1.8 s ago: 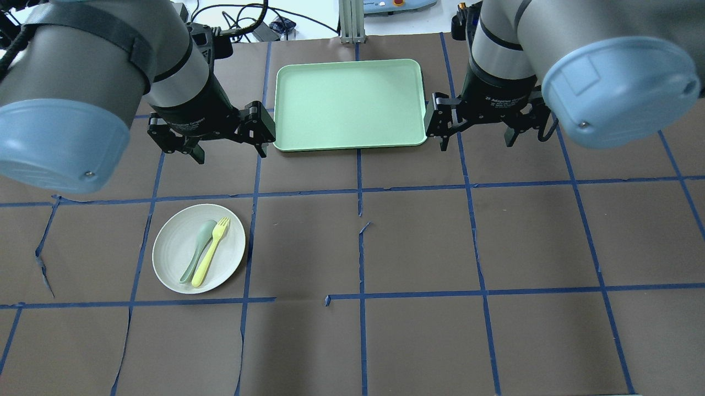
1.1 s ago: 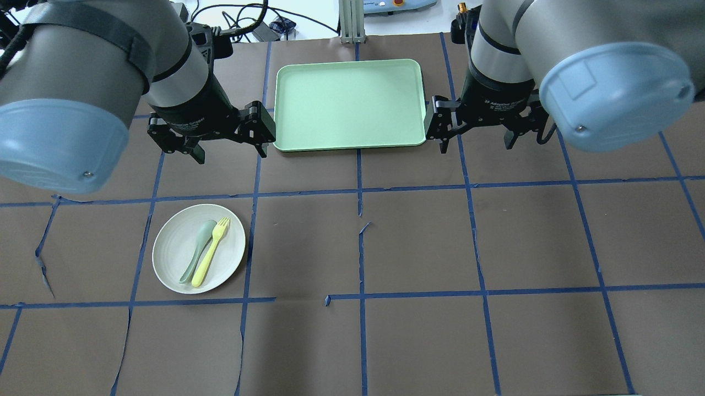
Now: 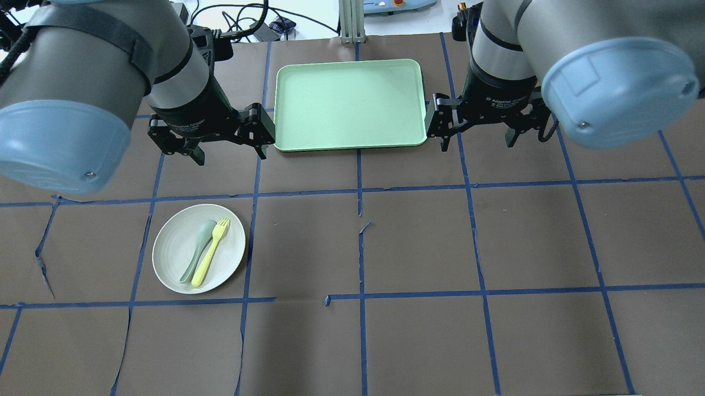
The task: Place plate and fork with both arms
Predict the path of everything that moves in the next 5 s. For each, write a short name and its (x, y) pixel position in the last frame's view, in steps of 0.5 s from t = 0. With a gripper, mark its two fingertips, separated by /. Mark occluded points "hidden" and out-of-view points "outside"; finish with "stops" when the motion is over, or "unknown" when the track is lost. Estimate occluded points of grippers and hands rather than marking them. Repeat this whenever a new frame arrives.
white round plate: (199, 249) (199, 249) (199, 249) (199, 249) (199, 249) (198, 246) (198, 231) (212, 185) (264, 133) (312, 103) (339, 99)
yellow plastic fork: (210, 252) (210, 252) (210, 252) (210, 252) (210, 252) (209, 249) (209, 234) (223, 188) (274, 136) (319, 107) (346, 103)
pale green spoon: (198, 250) (198, 250) (198, 250) (198, 250) (198, 250) (197, 248) (196, 235) (211, 189) (262, 138) (308, 109) (336, 105)
robot's left gripper: (205, 160)/(262, 153) (205, 162)/(261, 155) (158, 173)/(209, 167) (116, 211)/(157, 206) (139, 240)/(171, 236) (153, 246)/(170, 245) (154, 237)/(157, 236) (168, 189)/(170, 189) (221, 137)/(222, 137) (271, 109)/(273, 108) (301, 105)/(303, 104)

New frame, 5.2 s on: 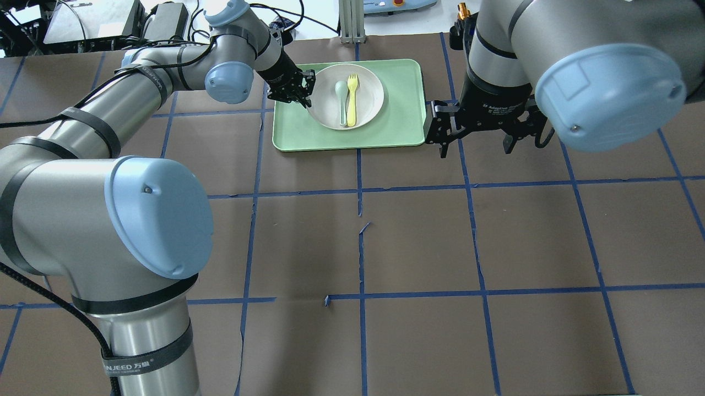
robot's left gripper: (306, 103)/(308, 102) (310, 101)/(314, 99) (285, 106)/(308, 99) (236, 122)/(277, 113) (206, 145)/(256, 135) (194, 157)/(247, 148) stops
robot's right gripper: (446, 152)/(504, 149) (445, 152)/(504, 149) (445, 152)/(504, 149) (446, 153)/(504, 149) (444, 151)/(502, 148) (419, 130)/(472, 128) (386, 88)/(430, 89) (359, 88)/(397, 90) (353, 98)/(386, 100) (353, 103)/(377, 105) (352, 105)/(376, 107)

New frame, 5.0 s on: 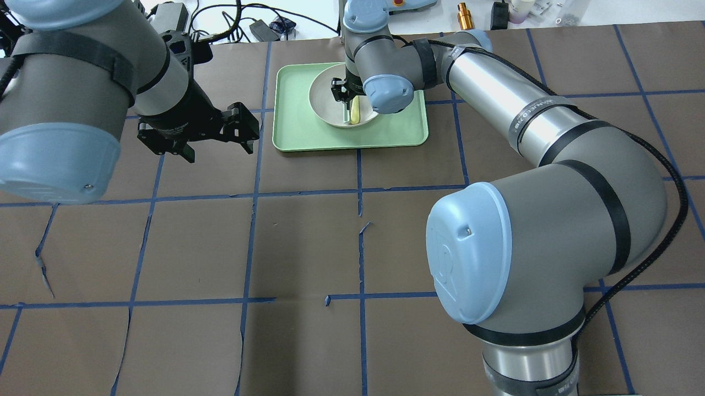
yellow plastic fork: (356, 99) (356, 99) (356, 99) (356, 99) (356, 99) (356, 99) (356, 99) (358, 99) (361, 98) (380, 90) (403, 82)
robot's right gripper: (352, 105)/(376, 106) (352, 107)/(376, 108) (352, 108)/(375, 109) (352, 108)/(375, 109) (351, 107)/(375, 108) (352, 106)/(375, 107) (352, 107)/(376, 107) (354, 110)/(376, 110) (359, 110)/(370, 111) (366, 100)/(375, 100) (403, 92)/(412, 92)

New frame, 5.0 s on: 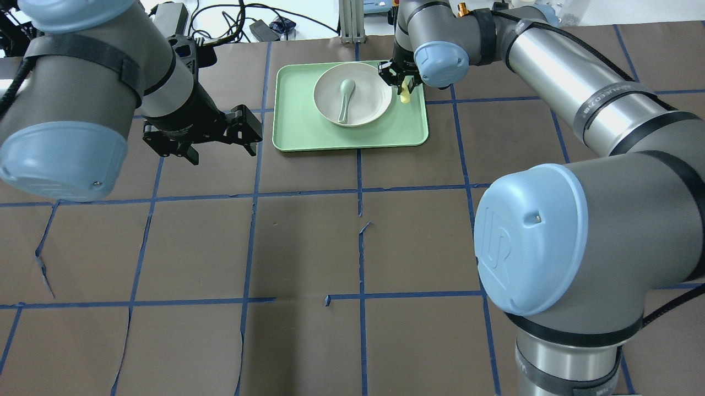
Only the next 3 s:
yellow plastic fork: (403, 80) (405, 95) (401, 103) stops
robot's left gripper: (200, 159)/(252, 150) (201, 160)/(252, 151) (200, 159)/(252, 150) (199, 159)/(251, 150) (197, 160)/(250, 151) (196, 160)/(249, 151) (181, 150)/(236, 142)
robot's right gripper: (401, 90)/(410, 90) (403, 108)/(414, 107) (399, 111)/(427, 109) (436, 96)/(482, 92) (474, 119)/(532, 117) (478, 133)/(538, 131) (478, 134)/(538, 132)

